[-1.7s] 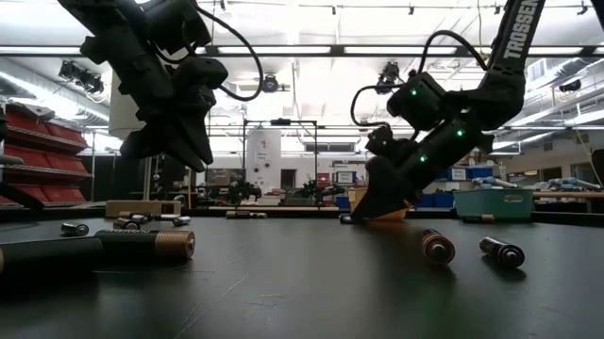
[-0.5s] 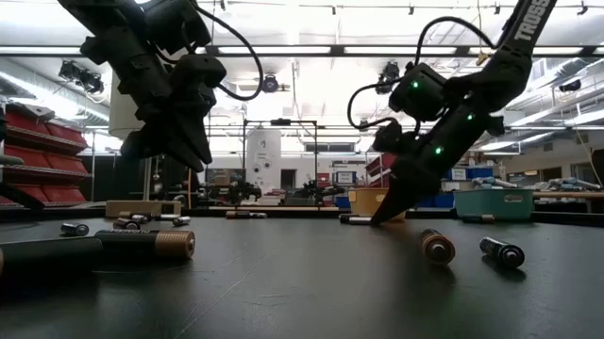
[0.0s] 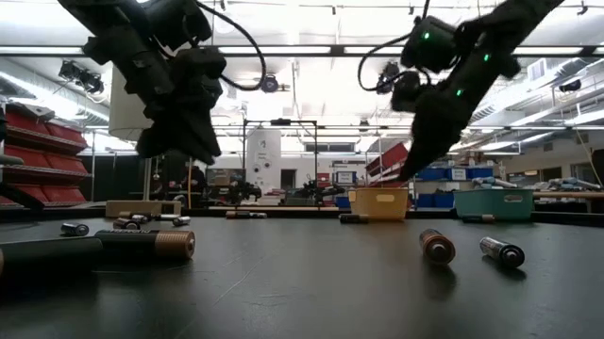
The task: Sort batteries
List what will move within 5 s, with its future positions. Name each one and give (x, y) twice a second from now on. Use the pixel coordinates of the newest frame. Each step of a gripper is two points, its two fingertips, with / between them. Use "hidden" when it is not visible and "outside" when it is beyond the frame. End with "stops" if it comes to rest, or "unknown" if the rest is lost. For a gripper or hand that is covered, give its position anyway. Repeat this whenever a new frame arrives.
silver and black battery: (397, 180) (463, 152) (483, 168) hidden hidden hidden hidden hidden hidden hidden hidden
left gripper: (211, 164)/(219, 154) (269, 93)/(273, 82) (281, 77)/(285, 65) (281, 76)/(285, 64) (279, 84)/(282, 73) (277, 89)/(281, 80) (268, 64)/(272, 55) (245, 70)/(249, 63) (220, 100)/(225, 95) (222, 100)/(227, 95) (233, 83)/(237, 78)
right gripper: (402, 182)/(399, 179) (469, 148)/(472, 148) (488, 163)/(492, 163) (488, 176)/(497, 175) (450, 148)/(457, 146) (377, 96)/(375, 89) (343, 75)/(340, 65) (336, 79)/(333, 68) (380, 83)/(377, 75) (410, 89)/(406, 82) (462, 152)/(491, 131)

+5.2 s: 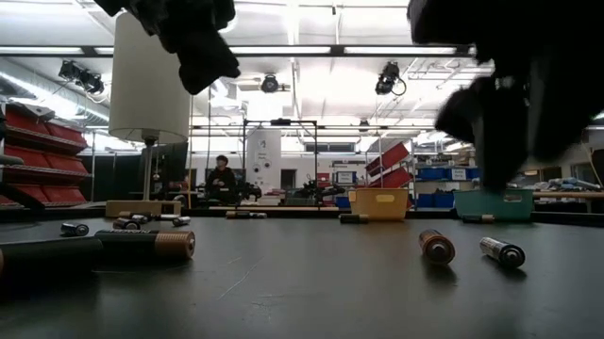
silver and black battery: (502, 251) (502, 251) (502, 251) (502, 251) (502, 251) (506, 253) (512, 257) (527, 259) (557, 261) (539, 259) hidden
left gripper: (235, 77)/(240, 73) (245, 75)/(249, 69) (255, 73)/(259, 65) (259, 73)/(262, 63) (259, 73)/(262, 64) (259, 74)/(263, 64) (259, 75)/(264, 64) (259, 75)/(264, 63) (259, 74)/(265, 62) stops
right gripper: (493, 192)/(545, 162) (488, 207)/(558, 194) (484, 223)/(570, 226) (480, 234)/(570, 246) (477, 246)/(556, 258) (485, 255)/(542, 263) (499, 256)/(530, 260) (505, 241)/(518, 244) (498, 203)/(506, 209) (479, 254)/(563, 260) (467, 266)/(528, 277)

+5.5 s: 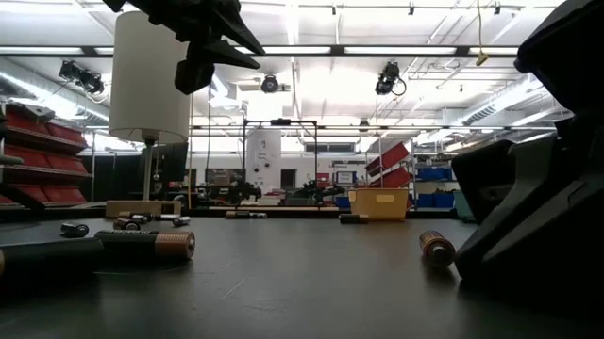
left gripper: (261, 67)/(264, 54) (261, 65)/(265, 53) (265, 64)/(268, 52) (270, 55)/(273, 43) (276, 43)/(279, 31) (282, 32)/(284, 20) (277, 43)/(280, 32) (269, 60)/(274, 50) (263, 73)/(269, 63) (264, 68)/(270, 58) (266, 64)/(271, 53)
right gripper: (458, 264)/(466, 280) (494, 241)/(504, 254) (432, 162)/(437, 169) (433, 155)/(440, 159) (450, 167)/(461, 169) (467, 178)/(482, 179) (449, 172)/(462, 174) (422, 162)/(432, 166) (399, 151)/(407, 157) (391, 136)/(398, 144) (382, 121)/(389, 131)

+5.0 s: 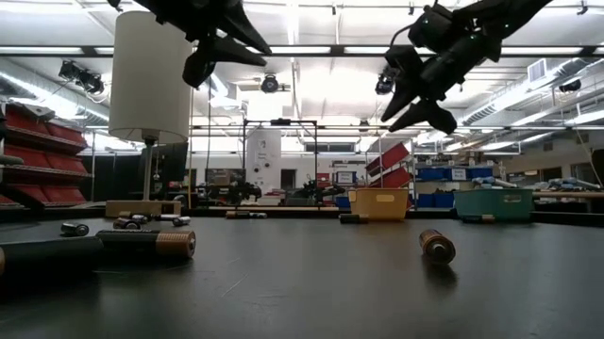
left gripper: (266, 64)/(271, 53) (264, 52)/(269, 39) (262, 40)/(267, 26) (261, 40)/(266, 26) (261, 40)/(265, 26) (260, 41)/(265, 28) (260, 41)/(265, 28) (260, 41)/(265, 28) (261, 38)/(266, 25) (262, 34)/(267, 21) (263, 34)/(267, 20)
right gripper: (382, 121)/(389, 131) (367, 135)/(373, 143) (352, 149)/(356, 155) (355, 188)/(357, 192) (350, 200)/(352, 205) (350, 209)/(353, 214) (360, 218)/(362, 223) (353, 213)/(356, 218) (351, 214)/(355, 219) stops

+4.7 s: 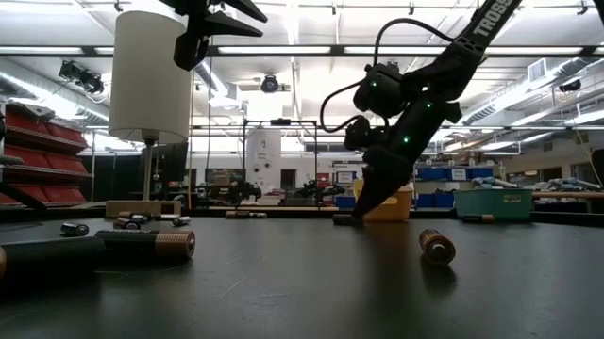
left gripper: (262, 34)/(267, 21) (263, 33)/(267, 20) (263, 33)/(267, 18) (263, 31)/(267, 17) (263, 31)/(267, 17) (264, 30)/(268, 15) (266, 28)/(269, 13) (266, 27)/(269, 12) (264, 34)/(268, 21) (264, 40)/(269, 28) (265, 44)/(270, 33)
right gripper: (351, 216)/(355, 220) (356, 219)/(360, 223) (360, 219)/(364, 224) (360, 199)/(364, 204) (364, 161)/(374, 162) (364, 181)/(370, 182) (384, 192)/(390, 193) (396, 185)/(400, 185) (415, 149)/(422, 150) (463, 152)/(471, 153) (471, 171)/(477, 173)

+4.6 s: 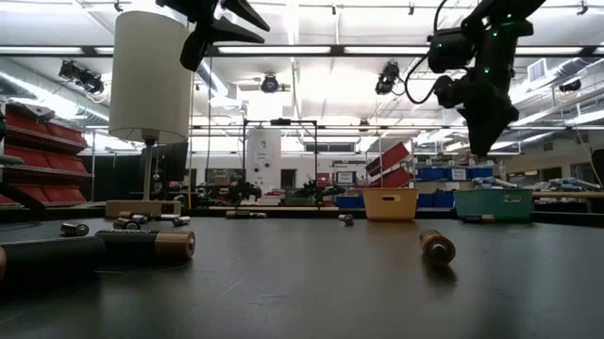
right gripper: (474, 154)/(482, 156) (470, 175)/(476, 177) (470, 198)/(473, 201) (469, 209)/(471, 212) (447, 201)/(450, 202) (418, 194)/(421, 196) (400, 189)/(403, 191) (417, 195)/(421, 197) (436, 203)/(439, 205) (454, 211)/(457, 214) (471, 219)/(474, 222)

